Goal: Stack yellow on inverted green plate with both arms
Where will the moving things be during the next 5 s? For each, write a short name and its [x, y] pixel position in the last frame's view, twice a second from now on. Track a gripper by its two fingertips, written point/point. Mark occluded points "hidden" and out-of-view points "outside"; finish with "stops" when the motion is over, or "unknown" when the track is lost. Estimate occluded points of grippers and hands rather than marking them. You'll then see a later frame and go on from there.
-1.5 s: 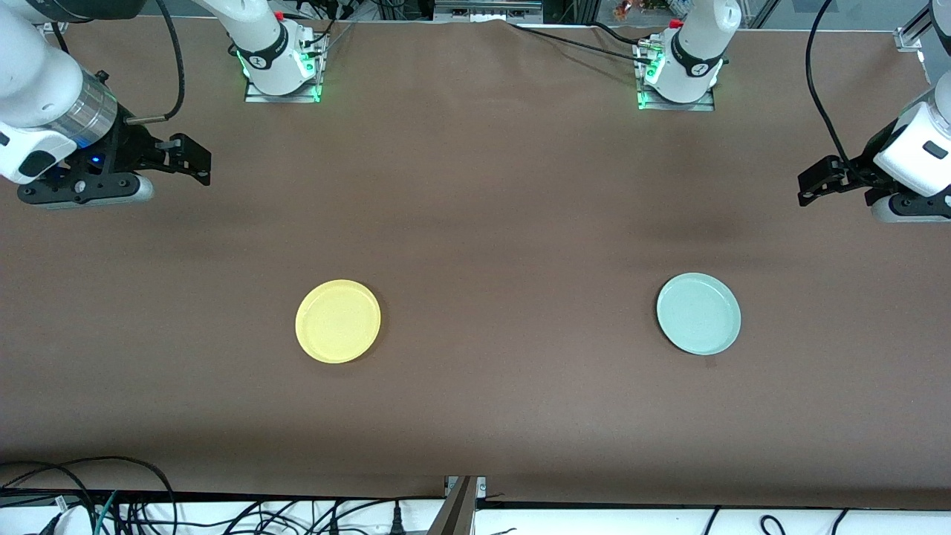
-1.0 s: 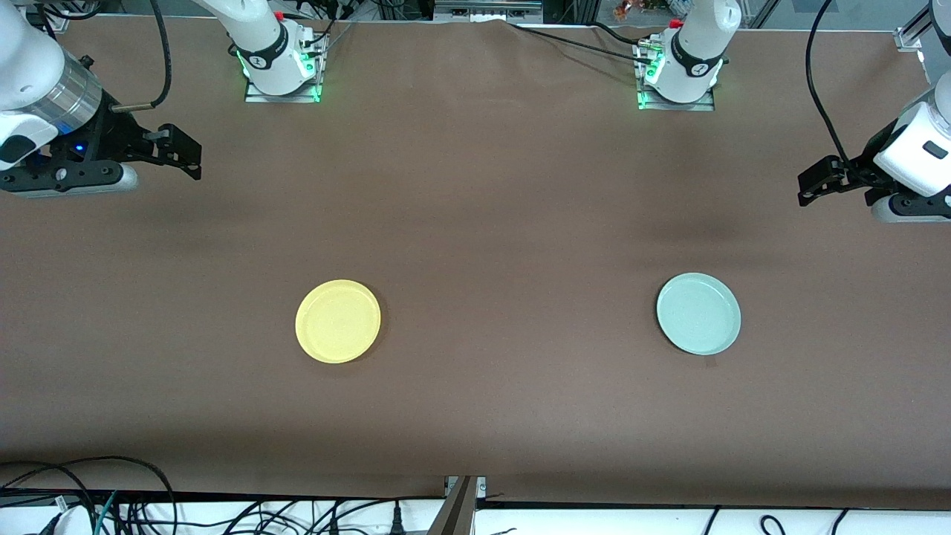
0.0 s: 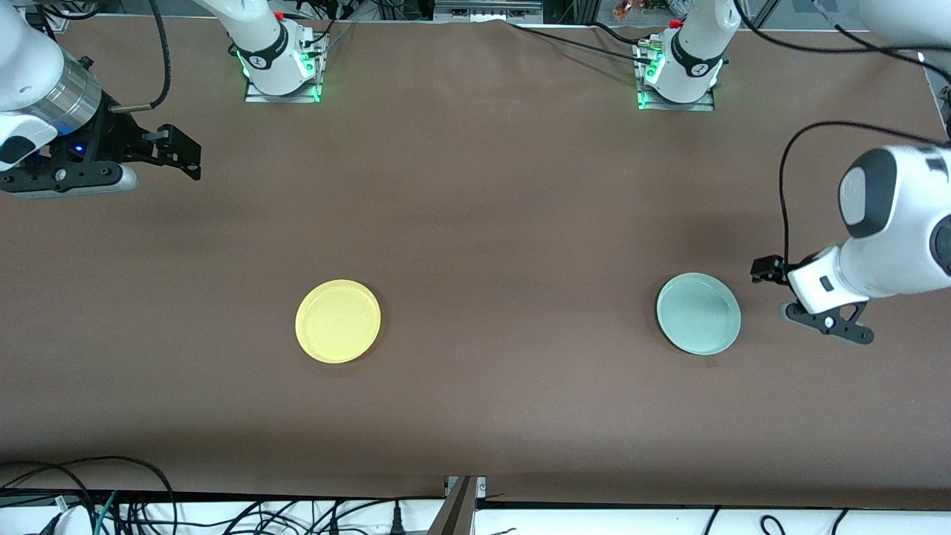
pale green plate: [698, 314] [698, 314] [698, 314] [696, 316] [696, 317] [691, 309] [668, 297] [643, 285] [620, 275] [591, 278] [597, 285]
robot's left gripper: [756, 279]/[803, 296] [734, 320]/[771, 346] [712, 323]/[737, 342] [724, 337]/[726, 338] [730, 346]/[731, 346] [722, 345]/[723, 346] [676, 319]/[677, 320] [641, 290]/[642, 290] [615, 272]/[615, 273] [550, 262]/[559, 267] [521, 267]/[559, 277]
robot's right gripper: [134, 180]/[195, 176] [134, 180]/[195, 176] [136, 182]/[197, 178] [183, 225]/[236, 220] [192, 234]/[243, 229] [223, 272]/[270, 267] [260, 311]/[300, 304] [268, 316]/[304, 309] [278, 324]/[307, 320] [291, 320]/[295, 319] [273, 313]/[274, 313]

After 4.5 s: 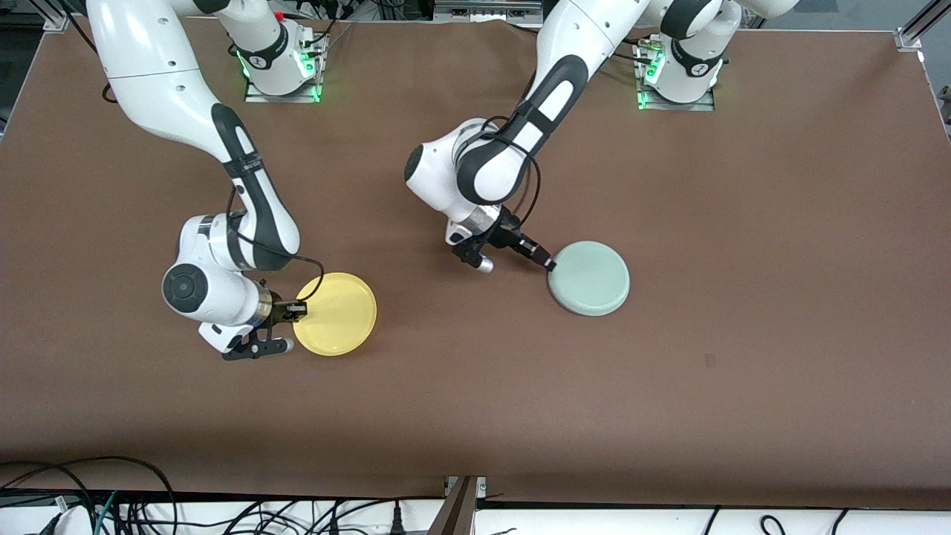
yellow plate: [334, 314] [330, 309] [374, 300] [510, 266] [578, 253] [596, 263] [601, 275] stops
robot's left gripper: [541, 260]/[552, 265] [528, 272]/[568, 282] [651, 309]/[706, 309] [765, 280]/[825, 285] [812, 210]/[878, 215] [822, 190]/[884, 191] [814, 189]/[876, 191] stops
robot's right gripper: [292, 318]/[294, 318] [274, 313]/[274, 313] [321, 302]/[321, 302] [469, 259]/[470, 259] [544, 232]/[545, 233] [559, 249]/[560, 249] [562, 259]/[563, 259] [552, 264]/[573, 270] [441, 260]/[484, 275] [270, 207]/[315, 221] [159, 183]/[212, 182]

